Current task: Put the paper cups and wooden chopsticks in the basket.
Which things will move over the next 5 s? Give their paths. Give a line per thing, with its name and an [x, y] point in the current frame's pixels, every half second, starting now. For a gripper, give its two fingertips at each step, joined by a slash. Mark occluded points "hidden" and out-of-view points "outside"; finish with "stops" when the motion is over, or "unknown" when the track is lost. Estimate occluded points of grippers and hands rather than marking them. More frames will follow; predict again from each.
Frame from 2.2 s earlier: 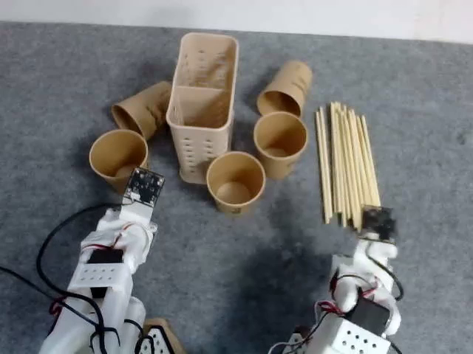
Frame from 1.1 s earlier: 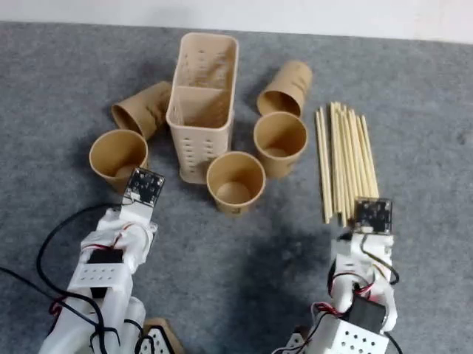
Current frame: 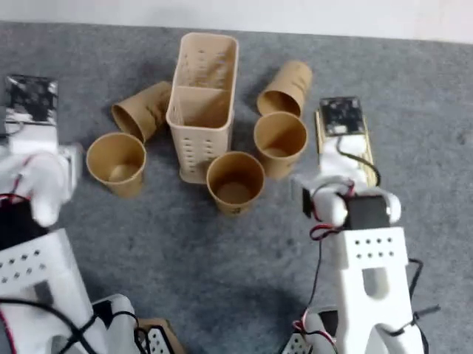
brown paper cup: [117, 163] [117, 162] [117, 161] [138, 101] [159, 40] [213, 58] [210, 63] stops
brown paper cup: [280, 144] [280, 144] [280, 144] [280, 144] [280, 144] [280, 144] [280, 144] [280, 144] [280, 144] [282, 137] [287, 120]
brown paper cup: [236, 183] [236, 183] [236, 183] [236, 183] [236, 183] [236, 183] [236, 183] [236, 183] [236, 183] [229, 193] [214, 219]
left gripper: [70, 159]/[46, 159] [85, 156]/[62, 156] [101, 153]/[78, 153] [119, 97]/[104, 96] [137, 41]/[130, 39] [196, 58]/[183, 56] [188, 59]/[164, 56] [145, 82]/[123, 79] [99, 146]/[83, 145] [76, 190]/[64, 190] [85, 205]/[75, 205]
right gripper: [333, 176]/[296, 179] [316, 172]/[279, 174] [299, 168]/[263, 170] [318, 185]/[287, 187] [336, 203]/[310, 205] [336, 203]/[310, 205] [336, 203]/[310, 205] [331, 189]/[305, 192] [318, 155]/[292, 160] [313, 129]/[290, 134] [319, 117]/[304, 120]

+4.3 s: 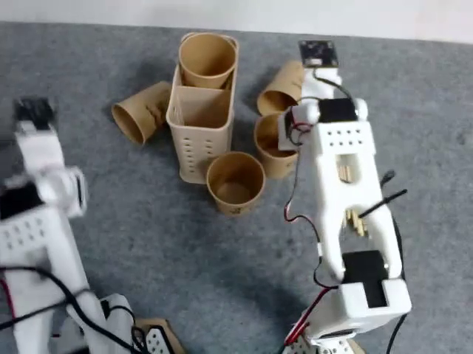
brown paper cup: [280, 144] [285, 127] [290, 110] [243, 83] [216, 57] [210, 54] [208, 58] stops
brown paper cup: [236, 183] [220, 208] [204, 234] [202, 239] [202, 240] [202, 240] [202, 240] [202, 240] [202, 239] [203, 237] [207, 231]
left gripper: [72, 184]/[59, 184] [81, 199]/[70, 199] [91, 215]/[81, 215] [92, 218]/[84, 218] [93, 218]/[84, 218] [92, 212]/[82, 212] [111, 220]/[96, 211] [145, 243]/[124, 218] [166, 249]/[148, 219] [185, 251]/[172, 218] [191, 242]/[182, 202]
right gripper: [310, 134]/[285, 140] [316, 122]/[298, 126] [323, 109]/[312, 111] [273, 82]/[265, 84] [248, 57]/[233, 59] [258, 62]/[229, 64] [290, 120]/[258, 124] [333, 204]/[307, 207] [339, 228]/[316, 229] [337, 236]/[316, 237] [337, 234]/[317, 234]

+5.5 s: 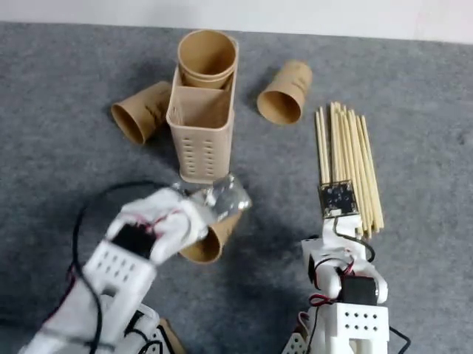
brown paper cup: [211, 226] [219, 213] [214, 94] [208, 53] [205, 57] [204, 52] [207, 51] stops
left gripper: [194, 232]/[186, 223] [200, 214]/[194, 206] [188, 96]/[182, 88] [189, 57]/[184, 50] [186, 59]/[181, 52] [186, 50]/[180, 44] [191, 40]/[183, 34] [72, 65]/[56, 66] [106, 103]/[87, 110] [131, 106]/[111, 117] [128, 105]/[113, 114]

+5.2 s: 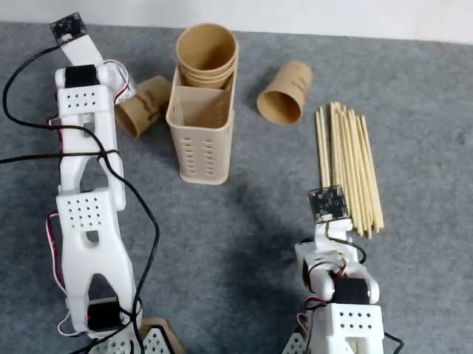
brown paper cup: [207, 55] [207, 55] [207, 55] [205, 54] [202, 52] [198, 50] [200, 51] [206, 55] stops
brown paper cup: [142, 105] [149, 105] [127, 84] [123, 65] [147, 48] [170, 30] [188, 32] [202, 47] [206, 52] stops
left gripper: [126, 105]/[113, 113] [132, 102]/[125, 105] [109, 79]/[103, 82] [110, 62]/[104, 64] [145, 55]/[139, 54] [180, 47]/[174, 43] [195, 46]/[189, 41] [198, 50]/[191, 44] [213, 60]/[196, 46] [126, 77]/[103, 72] [122, 184]/[107, 182]
right gripper: [327, 240]/[307, 242] [327, 240]/[307, 242] [327, 240]/[307, 242] [327, 240]/[307, 242] [327, 240]/[307, 242] [327, 240]/[307, 242] [327, 240]/[307, 242] [327, 240]/[307, 242] [327, 240]/[307, 242] [329, 236]/[309, 237] [325, 166]/[307, 173]

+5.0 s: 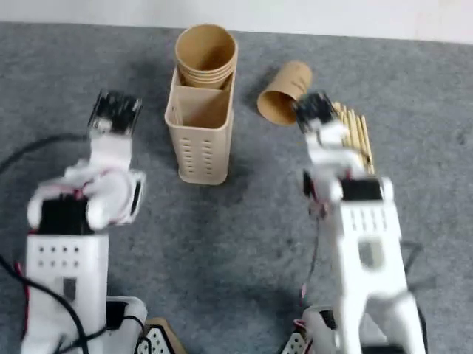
brown paper cup: [206, 64] [206, 64] [206, 64] [206, 64] [206, 64] [206, 64] [196, 62] [197, 62] [201, 63] [203, 63] [205, 63]
brown paper cup: [206, 59] [206, 59] [206, 59] [206, 59] [206, 59] [206, 59] [195, 57] [196, 57] [200, 58] [203, 58] [205, 58]
brown paper cup: [206, 55] [206, 55] [206, 55] [206, 55] [206, 55] [206, 55] [194, 53] [195, 53] [200, 53] [203, 54] [205, 55]
brown paper cup: [206, 52] [206, 52] [206, 52] [206, 52] [206, 52] [206, 52] [194, 49] [195, 48] [200, 49] [203, 49] [205, 50]
brown paper cup: [285, 92] [285, 92] [285, 92] [279, 92] [293, 85] [259, 73] [229, 69] [229, 72] [236, 75] [244, 70] [253, 65]
left gripper: [122, 184]/[107, 182] [120, 220]/[108, 218] [124, 221]/[112, 218] stops
right gripper: [325, 166]/[307, 173] [302, 114]/[284, 124] [300, 115]/[278, 125] [302, 117]/[290, 123] [325, 94]/[318, 99] [301, 70]/[294, 75] [272, 55]/[264, 61] [269, 59]/[260, 65] [272, 66]/[262, 73] [281, 55]/[272, 62] [290, 44]/[281, 50]

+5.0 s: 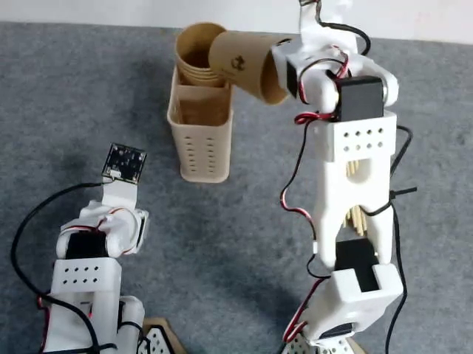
brown paper cup: [253, 65] [240, 69] [223, 77] [217, 54] [202, 46] [193, 36] [203, 43] [205, 44] stops
left gripper: [126, 223]/[114, 220] [131, 224]/[119, 221] [132, 224]/[120, 221] [132, 224]/[120, 221] [132, 224]/[120, 221] [134, 190]/[113, 189] [141, 104]/[96, 108] [174, 35]/[137, 33] [188, 59]/[149, 50] [177, 79]/[141, 76] [194, 108]/[159, 103]
right gripper: [290, 44]/[281, 50] [263, 45]/[254, 51] [245, 55]/[236, 61] [242, 34]/[233, 39] [224, 25]/[214, 29] [232, 23]/[215, 27] [291, 70]/[263, 75] [329, 166]/[296, 172] [328, 221]/[304, 225] [324, 228]/[300, 232] [324, 229]/[300, 232]

